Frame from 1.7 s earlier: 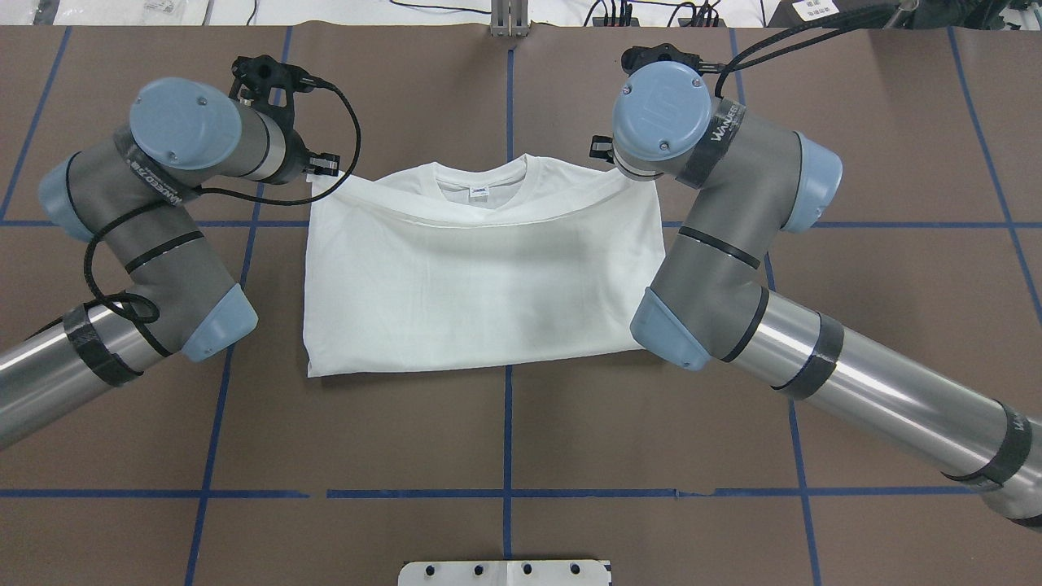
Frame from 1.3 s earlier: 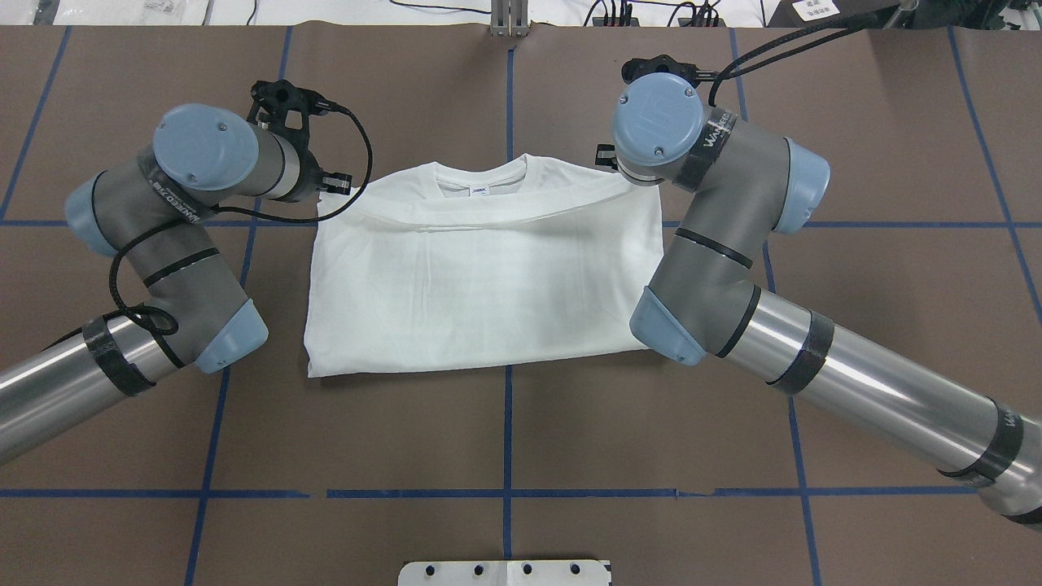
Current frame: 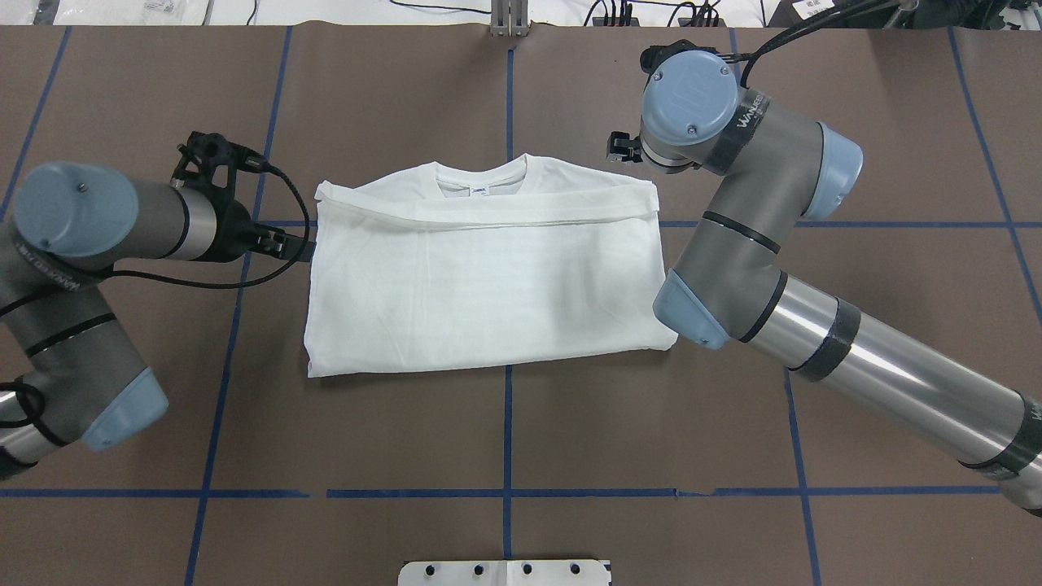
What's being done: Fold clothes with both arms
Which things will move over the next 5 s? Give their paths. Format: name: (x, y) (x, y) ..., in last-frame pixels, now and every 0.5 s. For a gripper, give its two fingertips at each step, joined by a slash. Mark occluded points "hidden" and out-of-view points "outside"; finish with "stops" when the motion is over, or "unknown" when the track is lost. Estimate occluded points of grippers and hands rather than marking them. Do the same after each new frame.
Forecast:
white T-shirt: (487, 270) (487, 270) (487, 270) (487, 270) (474, 258) (450, 234) (426, 211) (418, 203) stops
robot's left gripper: (259, 231)/(313, 250) (272, 306)/(325, 319) (306, 345)/(353, 352) (337, 350)/(339, 351) (306, 319)/(309, 320) (256, 196)/(258, 197) (287, 100)/(289, 101) (277, 63)/(313, 77) (254, 67)/(307, 88) (250, 71)/(303, 92) (247, 73)/(300, 95)
robot's right gripper: (630, 159)/(692, 162) (634, 161)/(695, 164) (634, 162)/(695, 166) (633, 163)/(694, 167) (634, 164)/(695, 167) (632, 165)/(693, 169) (629, 165)/(689, 169) (600, 161)/(659, 169) (532, 147)/(583, 163) (527, 165)/(565, 179) (524, 179)/(557, 191)

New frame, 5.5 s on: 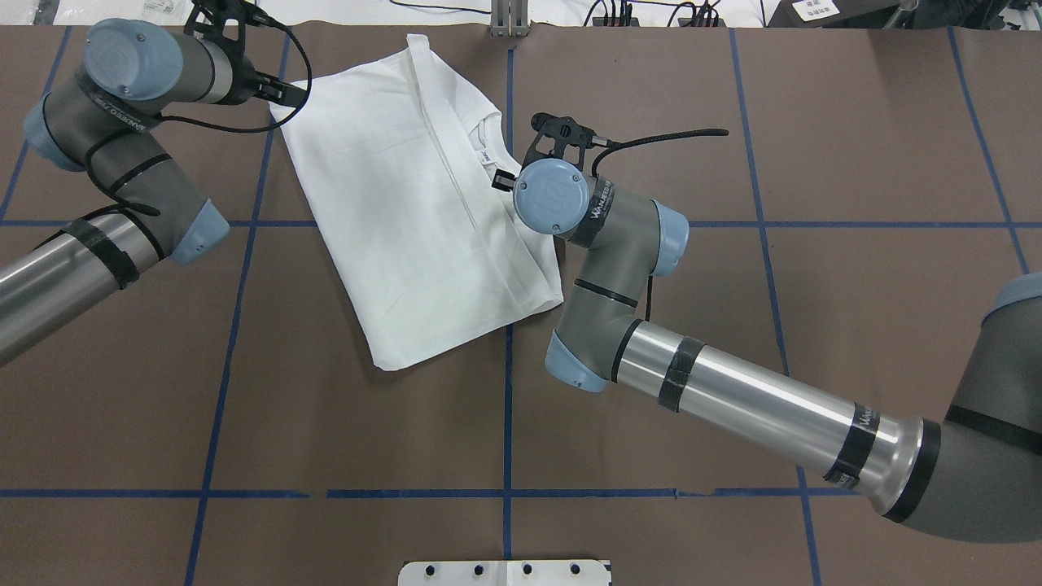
white T-shirt: (418, 203) (418, 203) (425, 214) (453, 253) (496, 277) stops
robot's right gripper: (521, 187)/(551, 197) (526, 193)/(533, 195) (519, 202)/(521, 203) (561, 277)/(563, 277) (604, 295)/(611, 297) (583, 248)/(634, 256) (526, 188)/(583, 197) (532, 176)/(584, 183) (542, 173)/(593, 179) (573, 167)/(624, 162) (642, 170)/(696, 153)

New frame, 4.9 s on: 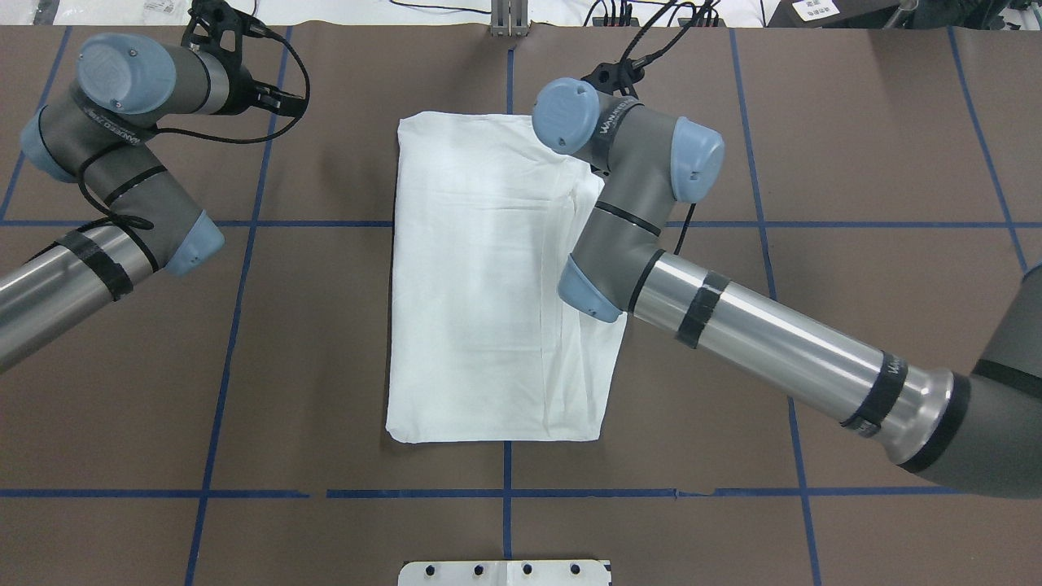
robot's right gripper: (630, 168)/(683, 152) (619, 167)/(675, 156) (540, 182)/(597, 184) (529, 206)/(567, 207) (540, 213)/(565, 212) (539, 218)/(568, 216) (543, 222)/(565, 221) (559, 217)/(560, 217) (594, 214)/(594, 214) (607, 223)/(631, 215) (564, 217)/(621, 204)

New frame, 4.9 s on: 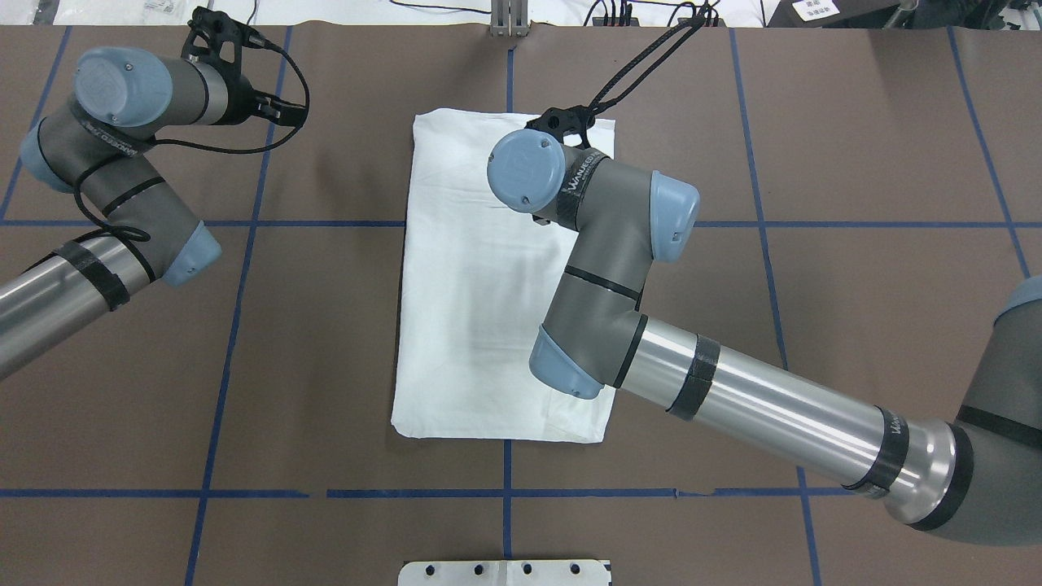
robot's left gripper: (251, 90)/(302, 112) (252, 91)/(303, 113) (252, 91)/(303, 113) (252, 91)/(303, 113) (252, 92)/(303, 114) (253, 92)/(303, 113) (264, 104)/(314, 124) (279, 151)/(328, 164) (344, 274)/(396, 277) (386, 386)/(445, 380) (393, 417)/(449, 406)
robot's right gripper: (572, 215)/(625, 202) (549, 257)/(607, 254) (550, 313)/(607, 312) (572, 318)/(628, 316) (603, 325)/(660, 321) (673, 340)/(737, 331) (653, 327)/(720, 321) (672, 331)/(739, 333) (745, 347)/(803, 360) (721, 355)/(776, 377) (679, 353)/(735, 380)

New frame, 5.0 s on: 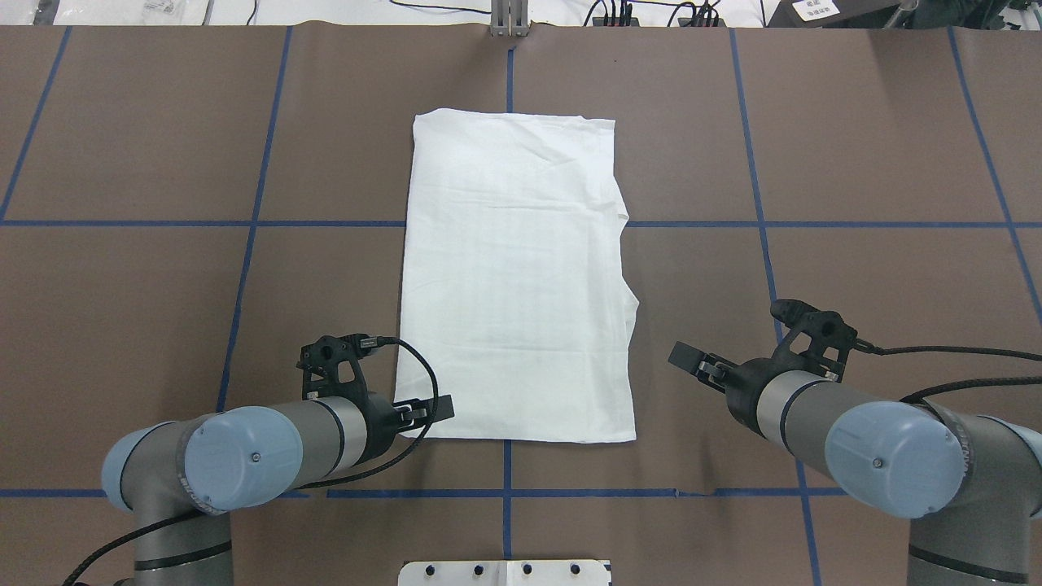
robot's left gripper: (392, 416)/(448, 405) (387, 410)/(442, 401) (402, 410)/(433, 405) (408, 411)/(428, 408) (419, 410)/(420, 410) stops
robot's right gripper: (678, 353)/(734, 380) (674, 356)/(731, 382) (672, 360)/(729, 386) (669, 367)/(726, 393) (631, 381)/(683, 416) (584, 391)/(626, 433) (578, 406)/(610, 446) (580, 410)/(609, 450) (572, 406)/(601, 446) (575, 406)/(593, 434) (577, 410)/(579, 414)

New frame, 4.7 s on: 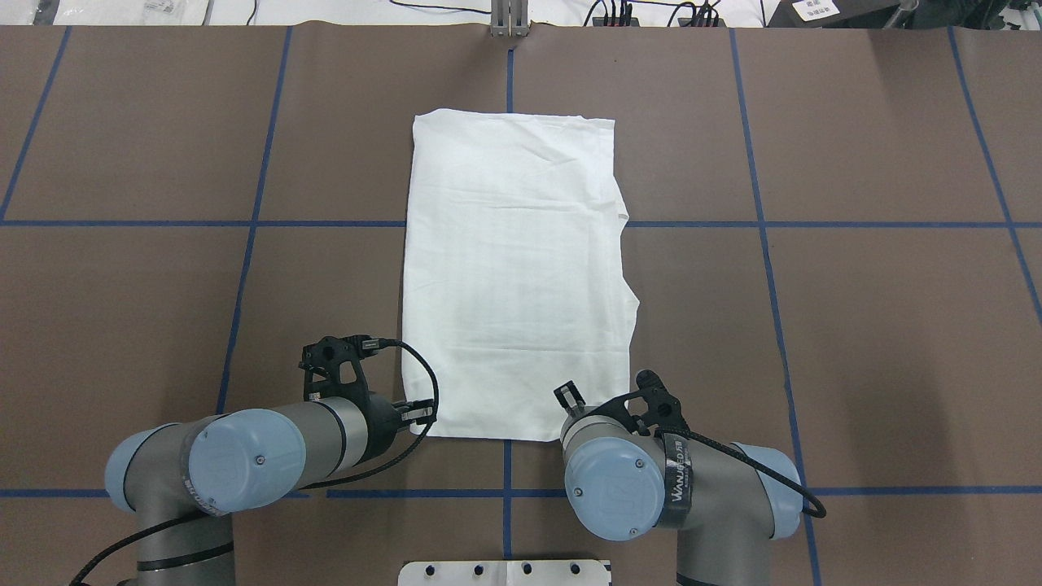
white T-shirt: (515, 278) (513, 284) (520, 314) (520, 320) (515, 306) (515, 303) stops
robot's left gripper: (422, 408)/(423, 408) (429, 410)/(430, 410) (429, 421)/(430, 421) (431, 437)/(433, 436) (434, 331)/(436, 331) (435, 266)/(437, 266) (430, 256)/(432, 256) (427, 258)/(429, 258) (398, 227)/(435, 232) (342, 179)/(398, 196) (338, 176)/(393, 194)
robot's right gripper: (579, 413)/(584, 421) (578, 398)/(581, 402) (603, 418)/(606, 423) (613, 426)/(617, 431) (603, 333)/(606, 338) (595, 263)/(598, 267) (584, 246)/(586, 249) (581, 244)/(584, 248) (564, 226)/(584, 244) (516, 250)/(567, 283) (514, 226)/(566, 255)

